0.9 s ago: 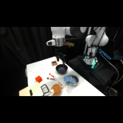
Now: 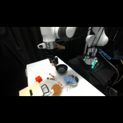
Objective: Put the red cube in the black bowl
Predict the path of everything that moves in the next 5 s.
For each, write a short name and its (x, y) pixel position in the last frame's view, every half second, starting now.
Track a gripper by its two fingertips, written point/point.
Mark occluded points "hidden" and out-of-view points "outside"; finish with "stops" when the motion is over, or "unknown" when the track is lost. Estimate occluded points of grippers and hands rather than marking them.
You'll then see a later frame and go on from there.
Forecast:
gripper: (51, 63)/(56, 67) (42, 63)/(46, 67) (37, 66)/(41, 70) (36, 69)/(39, 73) (35, 72)/(38, 76) (36, 74)/(40, 78) (37, 76)/(41, 79) (39, 77)/(42, 80) (39, 77)/(43, 81) (39, 78)/(42, 81) (39, 79)/(41, 81)

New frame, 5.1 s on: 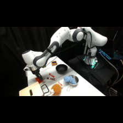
red cube: (39, 80) (39, 76) (40, 72) (46, 67) (53, 64) (57, 63) (59, 64) (61, 64) (62, 65) (62, 66) (62, 67)
gripper: (39, 79)/(41, 81) (38, 76)/(40, 78) (40, 71)/(42, 73) (46, 66)/(48, 68) (53, 62)/(56, 64) (57, 62)/(59, 64) (59, 63)/(61, 65) (61, 63)/(62, 65) (62, 64)/(64, 65) (62, 65)/(63, 66) (61, 64)/(63, 67)

